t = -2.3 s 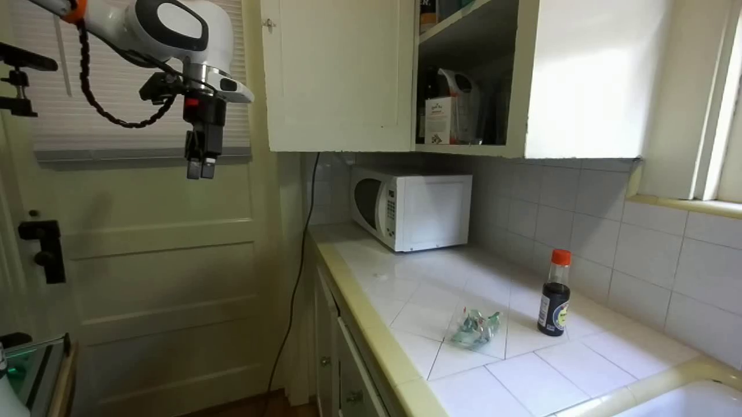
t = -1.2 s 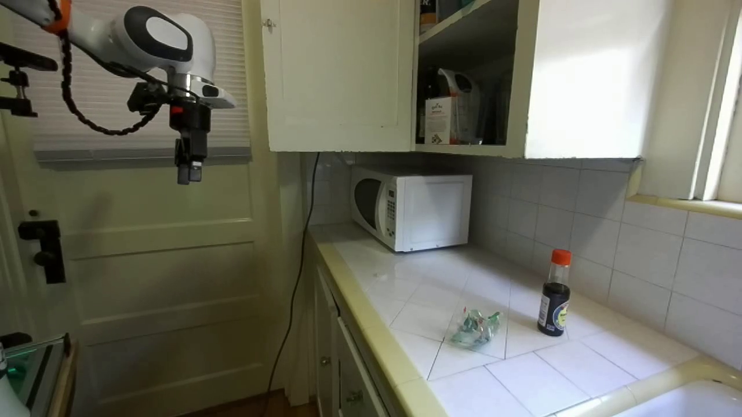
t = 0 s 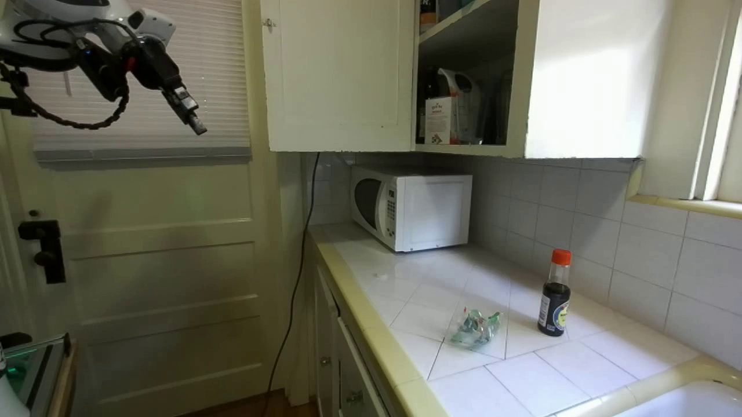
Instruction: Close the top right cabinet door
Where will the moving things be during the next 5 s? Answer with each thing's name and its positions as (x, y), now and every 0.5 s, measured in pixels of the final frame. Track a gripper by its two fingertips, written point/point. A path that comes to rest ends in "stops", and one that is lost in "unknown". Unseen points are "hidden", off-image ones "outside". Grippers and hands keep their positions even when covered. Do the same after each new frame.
gripper: (197, 111)/(205, 133) (246, 88)/(238, 110) (250, 87)/(239, 110) (249, 74)/(240, 96) (267, 62)/(259, 85) (277, 66)/(266, 87) (281, 52)/(274, 76) (250, 18)/(260, 47) outside/(255, 24) (221, 11)/(239, 44) (263, 21)/(266, 52)

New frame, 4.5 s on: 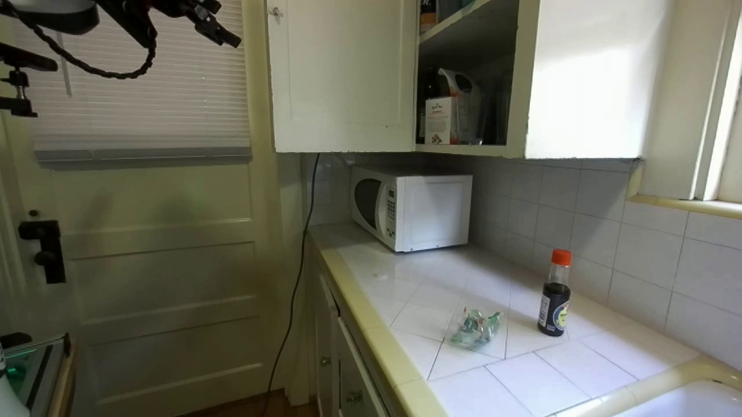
gripper: (222, 10)/(240, 43) (260, 20)/(263, 51) (279, 34)/(277, 64) (271, 28)/(269, 59) (251, 9)/(248, 44) (270, 13)/(269, 50) (274, 20)/(273, 56) (255, 13)/(254, 50) (259, 12)/(258, 50) (269, 24)/(266, 62) (264, 32)/(260, 69)

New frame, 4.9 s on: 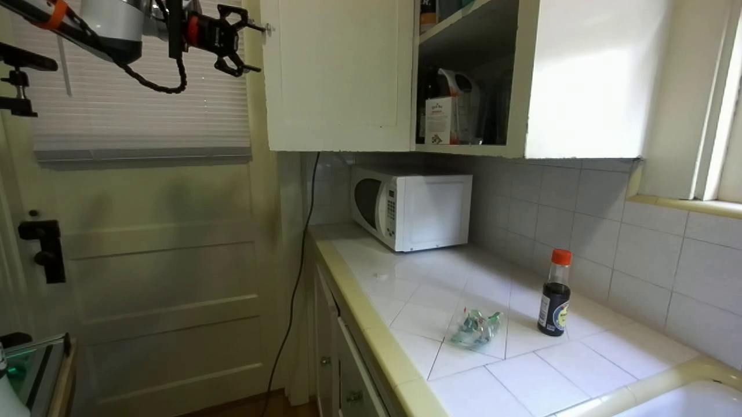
cream wooden cabinet door: (340, 75) (340, 75) (340, 75) (341, 75) (345, 75) (349, 75) (362, 76) (382, 76) (391, 76) stops
gripper: (265, 31)/(261, 68) (251, 36)/(247, 72) (260, 41)/(254, 75) (264, 42)/(258, 76) (275, 38)/(269, 73) (276, 21)/(273, 63) outside/(287, 30) outside/(280, 38) outside/(310, 36) outside/(347, 24) outside/(352, 28)

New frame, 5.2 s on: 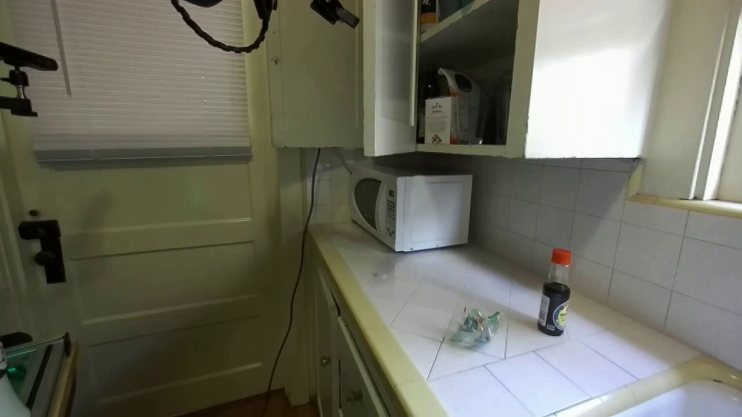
cream wooden cabinet door: (390, 76) (405, 76) (435, 75) (449, 75) (457, 75) (462, 75) stops
gripper: outside/(359, 21) outside outside/(424, 2) outside outside outside outside outside (419, 10)/(394, 16) (375, 59)/(355, 69) (372, 74)/(354, 88)

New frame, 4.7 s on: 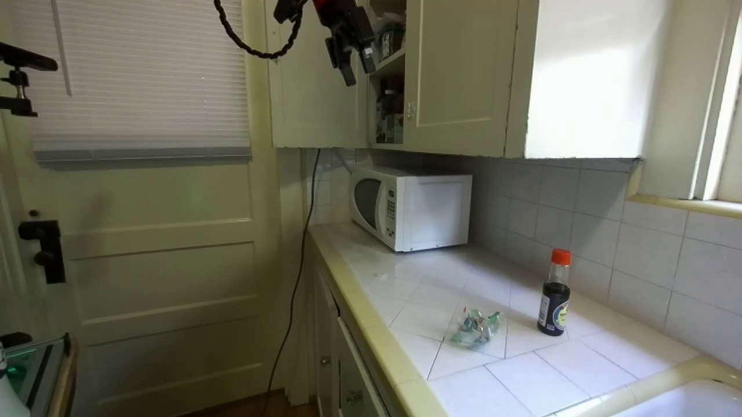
gripper: (371, 72)/(353, 86) (372, 77)/(352, 91) (372, 107)/(347, 116) (386, 117)/(359, 127) (389, 117)/(362, 127) (398, 107)/(373, 118) (388, 119)/(364, 125) (386, 129)/(362, 135) (395, 122)/(374, 128) stops

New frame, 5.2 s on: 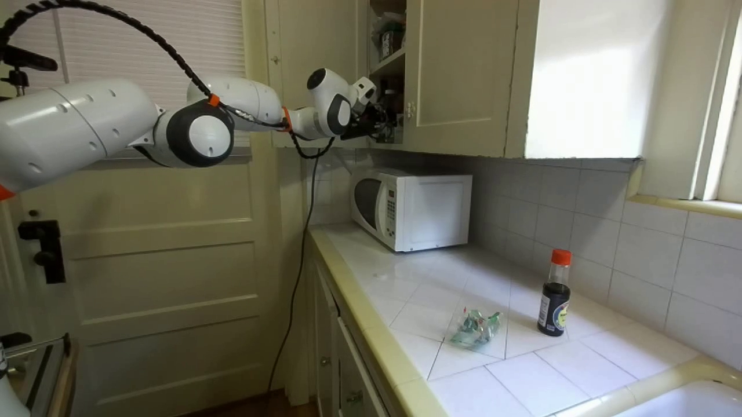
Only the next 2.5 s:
gripper: (395, 125)/(376, 130) (395, 112)/(376, 118) (383, 113)/(367, 116) (379, 114)/(373, 115) (384, 135)/(367, 138) (363, 126)/(343, 133)

